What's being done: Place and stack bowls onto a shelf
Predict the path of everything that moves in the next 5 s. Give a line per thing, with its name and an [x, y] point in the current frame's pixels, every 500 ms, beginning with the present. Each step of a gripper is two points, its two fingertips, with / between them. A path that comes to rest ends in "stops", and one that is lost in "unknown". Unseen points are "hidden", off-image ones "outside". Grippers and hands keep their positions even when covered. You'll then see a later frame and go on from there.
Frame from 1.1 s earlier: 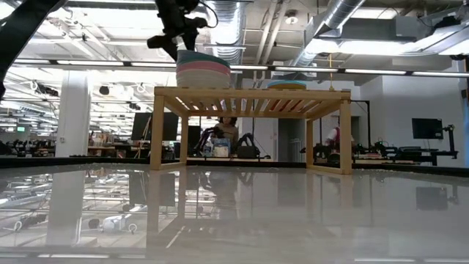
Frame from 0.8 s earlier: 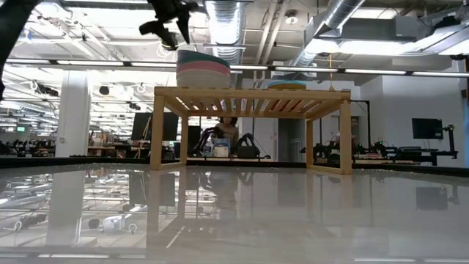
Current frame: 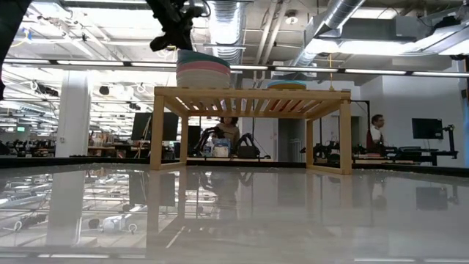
robot's left gripper: [194, 55]/[194, 55] [188, 65]/[188, 65] [237, 23]/[237, 23] [232, 49]/[232, 49] [233, 70]/[233, 70] [226, 49]/[226, 49] [211, 25]/[211, 25] [196, 43]/[196, 43] [190, 45]/[190, 45] outside outside

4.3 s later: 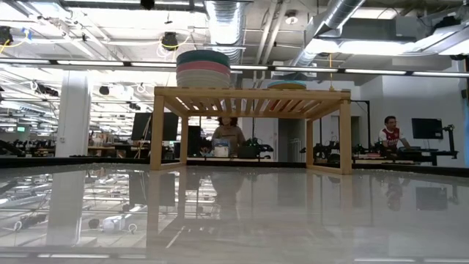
robot's left gripper: [193, 1]/[193, 1] outside outside [139, 19]/[139, 19] [131, 38]/[131, 38] [125, 36]/[125, 36] [114, 46]/[114, 46] [113, 87]/[113, 87] stops
robot's right gripper: outside outside outside outside [389, 27]/[387, 32] [369, 71]/[366, 75] [373, 75]/[370, 78] stops

